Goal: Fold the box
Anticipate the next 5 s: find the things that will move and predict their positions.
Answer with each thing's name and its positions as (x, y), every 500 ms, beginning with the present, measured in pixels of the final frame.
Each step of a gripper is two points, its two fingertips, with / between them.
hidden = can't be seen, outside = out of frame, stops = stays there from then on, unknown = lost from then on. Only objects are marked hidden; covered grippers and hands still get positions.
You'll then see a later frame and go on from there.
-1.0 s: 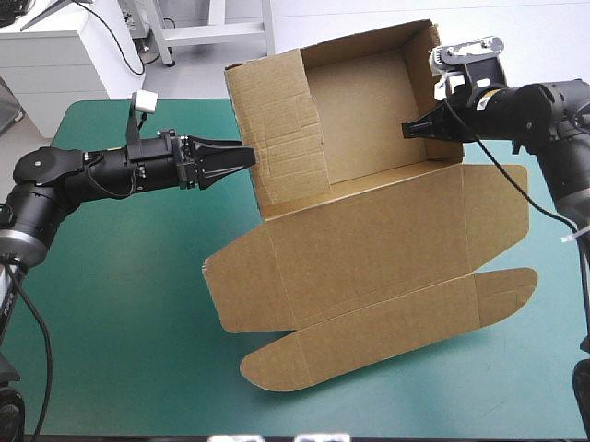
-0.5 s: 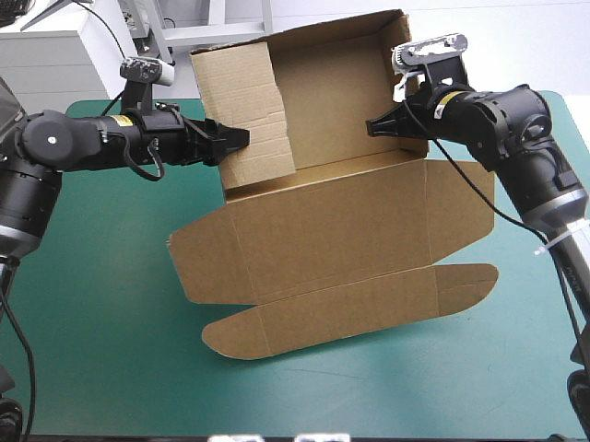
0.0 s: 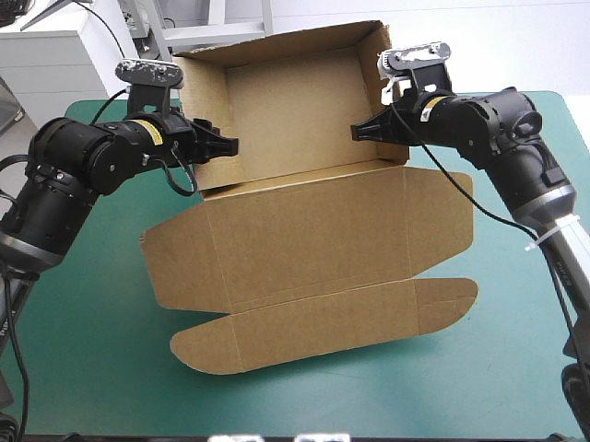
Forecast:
brown cardboard box: (304, 203) (306, 208) (324, 281) (324, 295) stops
left gripper: (210, 129)/(199, 129) (201, 133)/(193, 133) (242, 188)/(235, 188) (247, 202)/(241, 202) (247, 206)/(239, 205) (246, 221)/(224, 209) (238, 198)/(218, 187) (193, 175)/(175, 163) (144, 236)/(132, 222) (127, 351)/(115, 337) (133, 367)/(121, 353)
right gripper: (385, 117)/(395, 116) (388, 124)/(397, 123) (385, 180)/(392, 180) (381, 196)/(388, 196) (377, 201)/(387, 199) (354, 225)/(397, 209) (366, 209)/(404, 191) (372, 201)/(407, 183) (371, 198)/(407, 181) (368, 200)/(405, 183) (370, 203)/(390, 195)

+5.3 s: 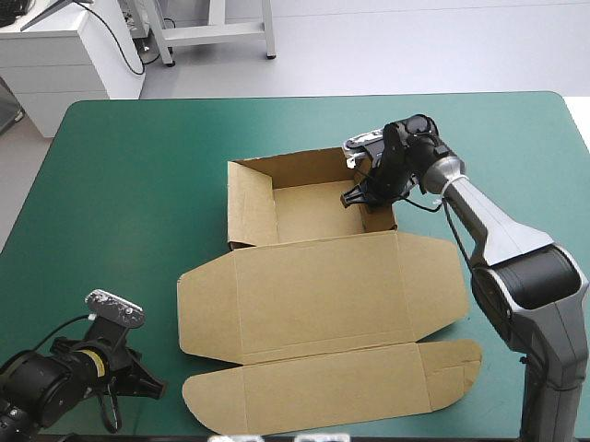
brown cardboard box: (322, 296) (461, 250) (515, 254) (521, 255) stops
left gripper: (136, 376)/(124, 362) (136, 376)/(124, 362) (135, 374)/(123, 360) (135, 374)/(123, 360) (140, 367)/(129, 353) (145, 359)/(135, 345) (145, 355)/(138, 342) (143, 359)/(138, 347) (144, 367)/(139, 355) (145, 371)/(141, 360) (146, 372)/(141, 360)
right gripper: (372, 204)/(381, 203) (526, 164)/(536, 164) (586, 181)/(587, 183) (588, 166)/(588, 171) (586, 140)/(588, 142) (530, 190)/(552, 188) (497, 260)/(528, 255) (492, 329)/(525, 326) (486, 362)/(525, 360) (484, 367)/(524, 365) (482, 371)/(522, 369)

